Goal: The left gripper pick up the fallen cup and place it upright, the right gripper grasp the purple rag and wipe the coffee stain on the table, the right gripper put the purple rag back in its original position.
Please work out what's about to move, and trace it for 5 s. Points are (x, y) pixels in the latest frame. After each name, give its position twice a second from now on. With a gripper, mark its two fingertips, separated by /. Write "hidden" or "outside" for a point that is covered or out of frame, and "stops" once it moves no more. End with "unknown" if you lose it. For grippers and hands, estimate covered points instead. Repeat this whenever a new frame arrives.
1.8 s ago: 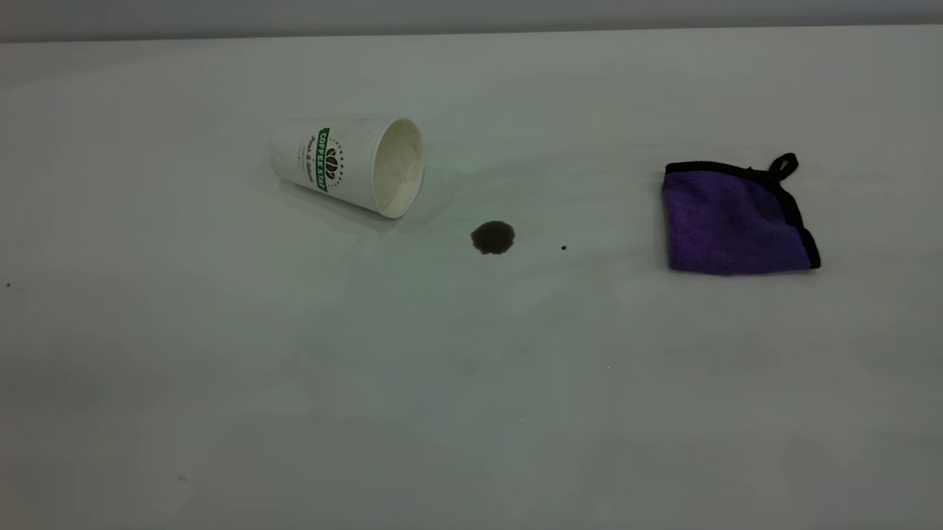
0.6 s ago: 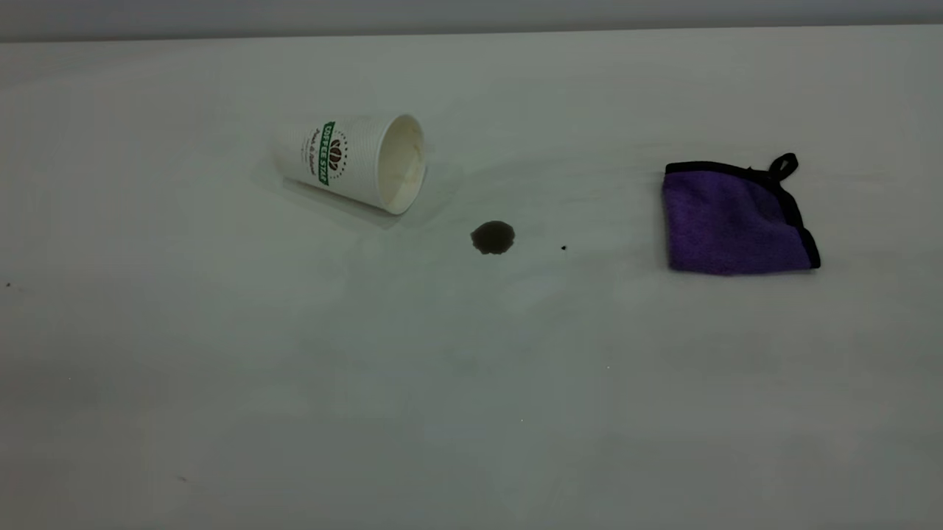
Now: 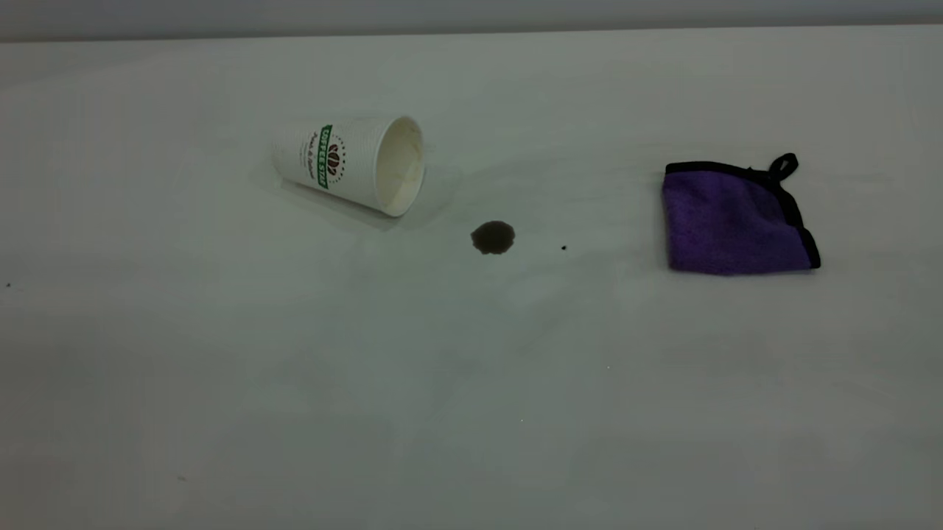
white paper coffee cup: (355, 165) (355, 162) (356, 161) (354, 163) (355, 160) (359, 139) (364, 118) (410, 52) (423, 81) (435, 98) (436, 100)
robot's left gripper: outside outside outside (219, 41)/(299, 101) (349, 78)/(401, 136) (374, 105)/(417, 158) (350, 96)/(355, 104) outside (399, 47)/(400, 47) (401, 62)/(427, 68) outside

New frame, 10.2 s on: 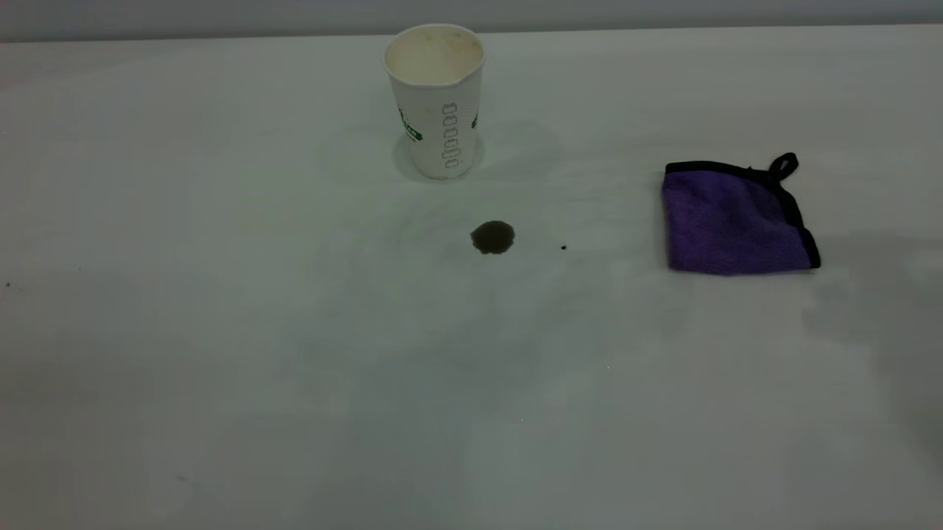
purple rag with black trim: (738, 218) (738, 218) (738, 218) (723, 217) (633, 206) (504, 201) (502, 215) (501, 228) (614, 197) (755, 175) (760, 174)
robot's right gripper: outside (825, 177)/(914, 164) (730, 205)/(799, 186) (724, 225)/(758, 216) (639, 188)/(644, 186) (505, 185)/(510, 183) (469, 223)/(475, 221) (502, 219)/(507, 217) (628, 192)/(634, 190) (763, 171)/(789, 168) outside

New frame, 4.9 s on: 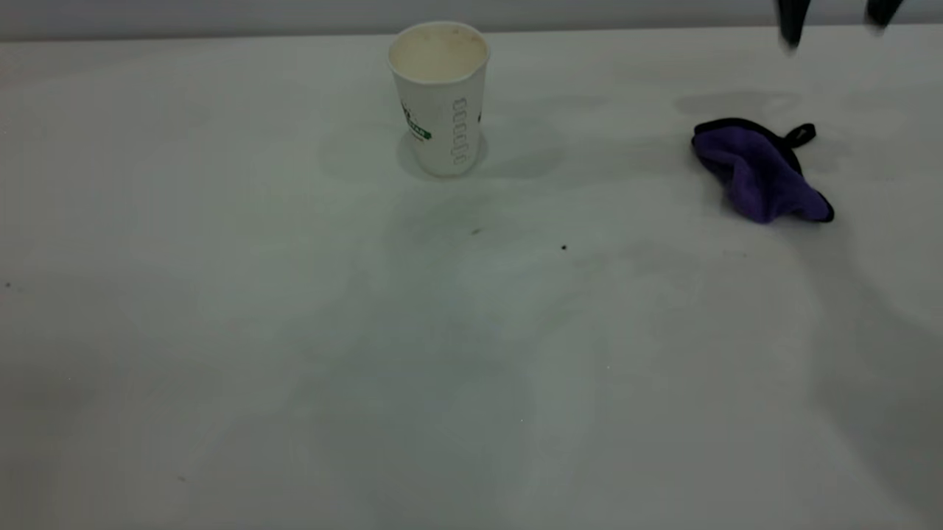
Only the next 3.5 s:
robot's right gripper: (781, 51)/(865, 33) outside outside outside outside outside outside outside

